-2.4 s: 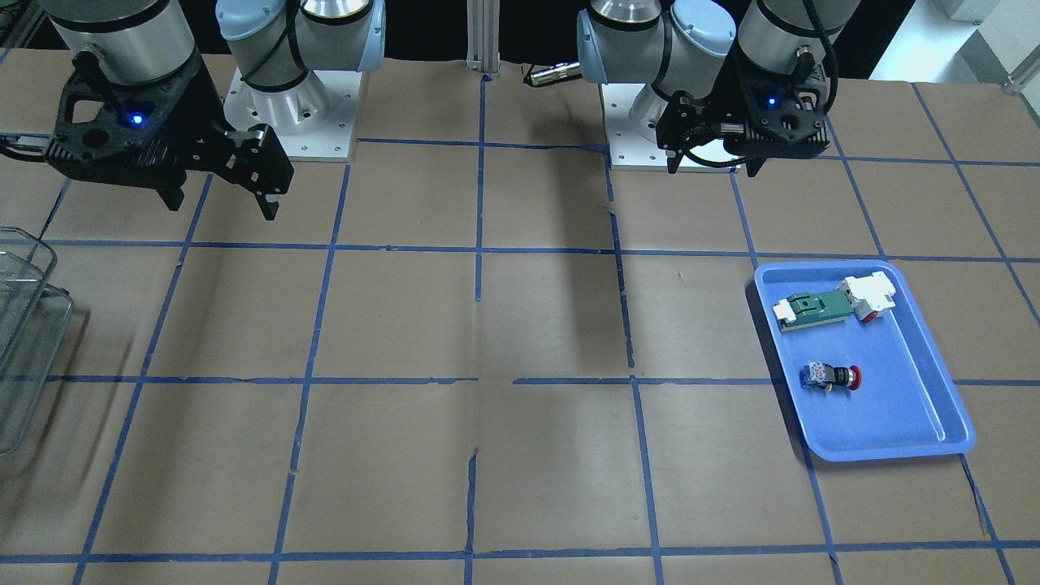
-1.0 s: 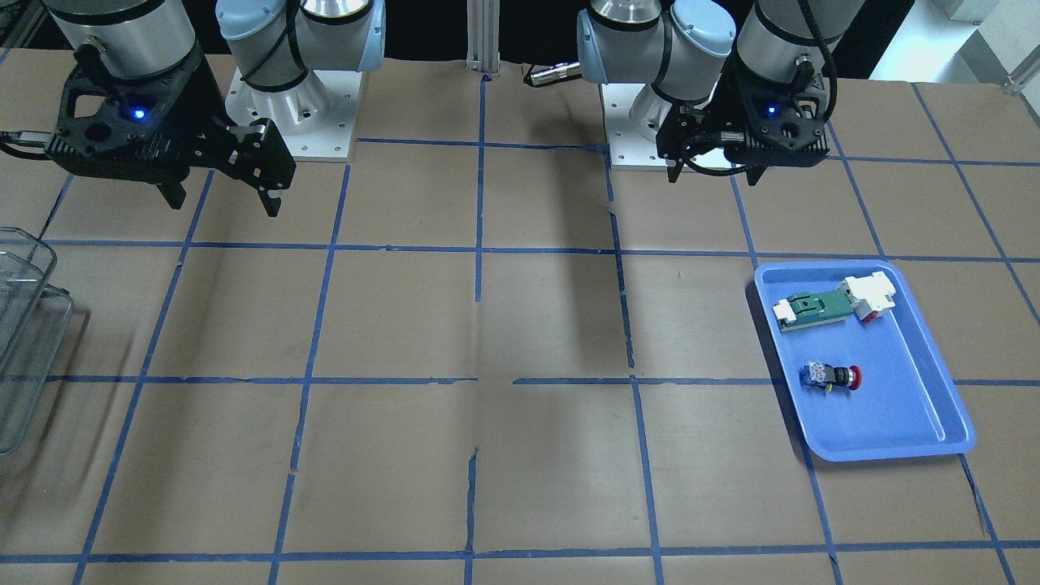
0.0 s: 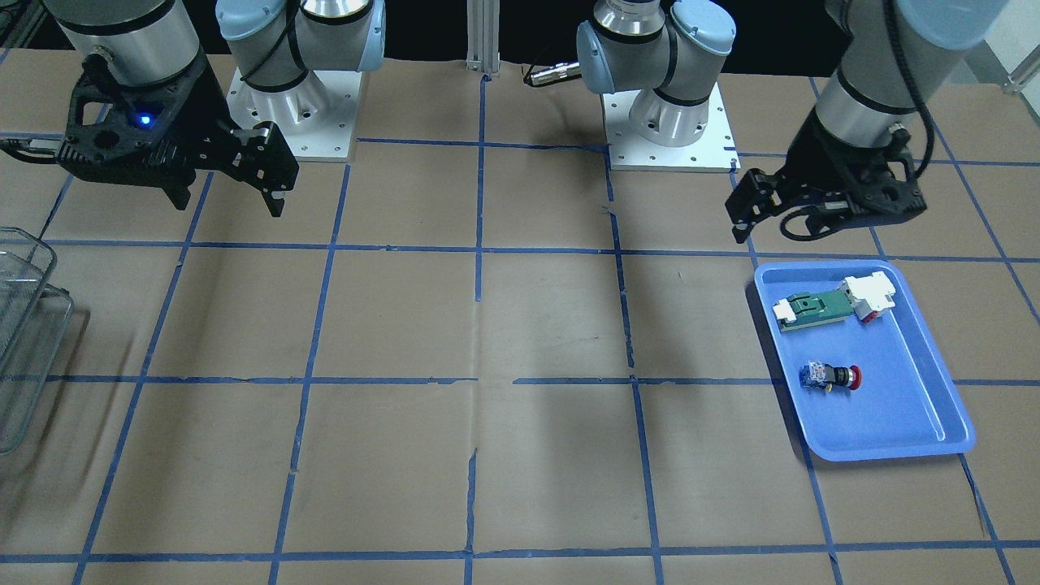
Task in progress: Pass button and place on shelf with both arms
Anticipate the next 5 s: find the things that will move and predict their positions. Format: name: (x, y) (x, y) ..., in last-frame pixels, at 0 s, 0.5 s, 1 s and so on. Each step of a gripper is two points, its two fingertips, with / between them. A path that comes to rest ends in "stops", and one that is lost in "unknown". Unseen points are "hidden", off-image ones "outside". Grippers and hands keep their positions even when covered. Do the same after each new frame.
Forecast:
robot's left gripper: (806, 231)/(739, 239) (900, 263)/(849, 284) (950, 294)/(922, 326) (949, 316)/(950, 357) (911, 346)/(944, 393) (899, 362)/(941, 412) (917, 336)/(945, 395) (881, 336)/(903, 396) (868, 349)/(887, 407) (861, 348)/(877, 404) (851, 346)/(865, 400)

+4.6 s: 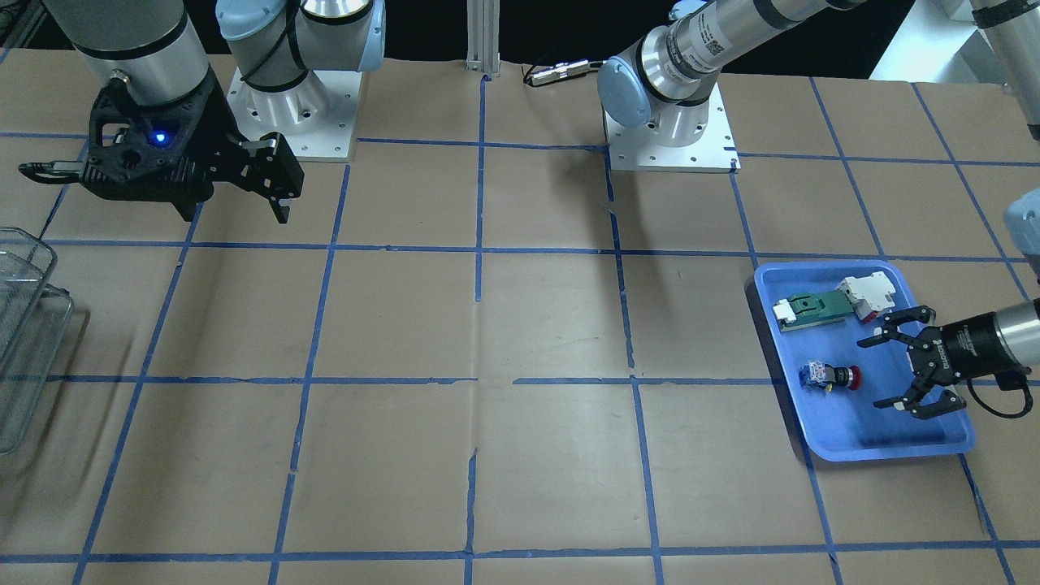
red-capped push button: (830, 377) (830, 377) (830, 377) (832, 377) (835, 377) (834, 377) (808, 375) (749, 363) (573, 309) (507, 279) (440, 249)
robot's left gripper: (859, 348)/(874, 403) (847, 346)/(861, 399) (846, 353)/(859, 406) (843, 358)/(856, 405) (841, 364)/(849, 397) (847, 370)/(853, 393) (863, 373)/(872, 398) (763, 361)/(773, 390) (584, 301)/(588, 333) (492, 263)/(495, 295) (449, 239)/(451, 270)
robot's right gripper: (280, 218)/(195, 216) (281, 220)/(197, 217) (282, 220)/(197, 217) (282, 220)/(198, 217) (283, 220)/(199, 217) (283, 220)/(199, 217) (282, 218)/(198, 216) (284, 206)/(197, 218) (313, 186)/(238, 230) (321, 176)/(279, 240) (355, 173)/(337, 238)

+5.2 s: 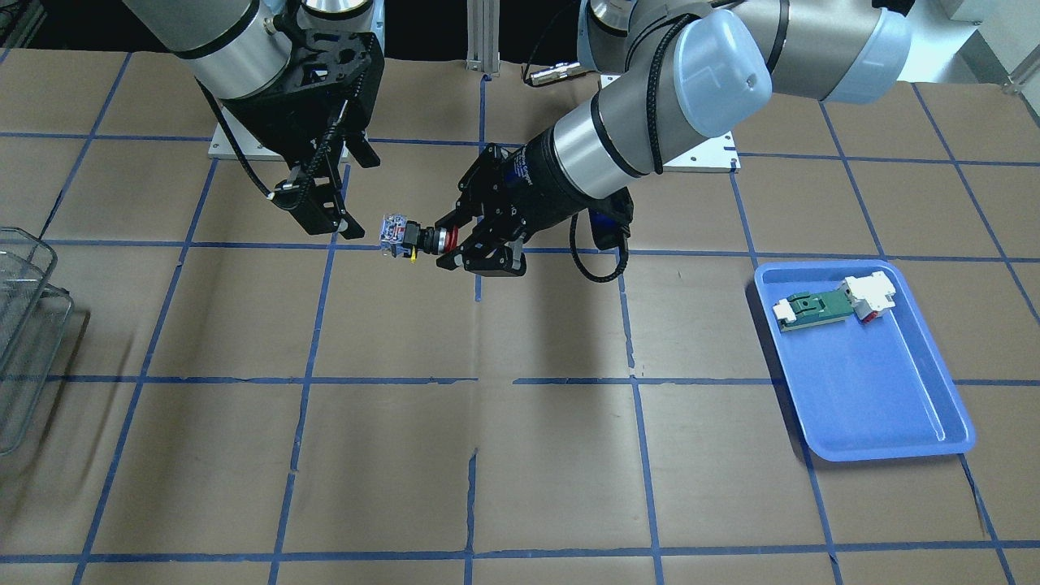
red-capped push button: (418, 239) (412, 219) (407, 204) (406, 196) (405, 188) (407, 184) (411, 182) (414, 180) (305, 199) (188, 219) (94, 236)
robot's left gripper: (440, 232)/(442, 264) (431, 211)/(433, 243) (431, 199)/(433, 230) (427, 191)/(429, 222) (427, 185)/(428, 216) (427, 183)/(428, 214) (428, 182)/(429, 213) (435, 159)/(442, 226) (501, 198)/(512, 267) (669, 250)/(660, 305) (782, 228)/(732, 259)
robot's right gripper: (372, 171)/(355, 236) (378, 182)/(360, 247) (387, 178)/(363, 244) (399, 179)/(376, 244) (399, 180)/(379, 237) (400, 191)/(389, 223) (403, 186)/(395, 214) (404, 186)/(395, 214) (387, 195)/(378, 222) (254, 223)/(239, 251) (63, 244)/(41, 273)

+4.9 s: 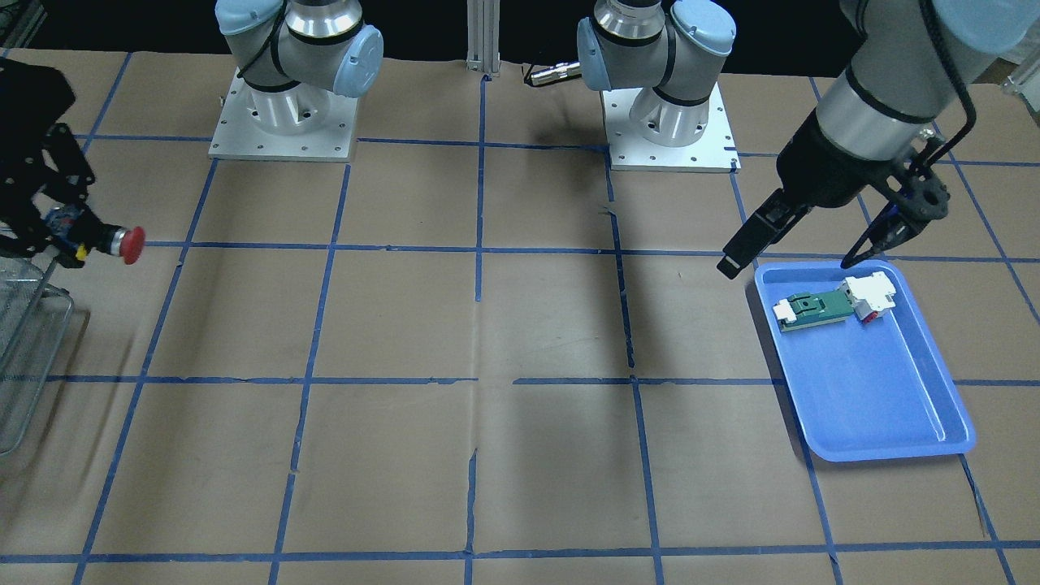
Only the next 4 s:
robot's left gripper: (767, 235)/(725, 272) (804, 193)/(737, 210) (751, 198)/(677, 192) (745, 195)/(672, 181) (762, 191)/(689, 177) (768, 191)/(694, 178) stops
robot's right gripper: (98, 237)/(77, 266) outside outside outside outside (44, 213)/outside (233, 194)/(173, 256) (278, 207)/(197, 247) (266, 227)/(179, 235)

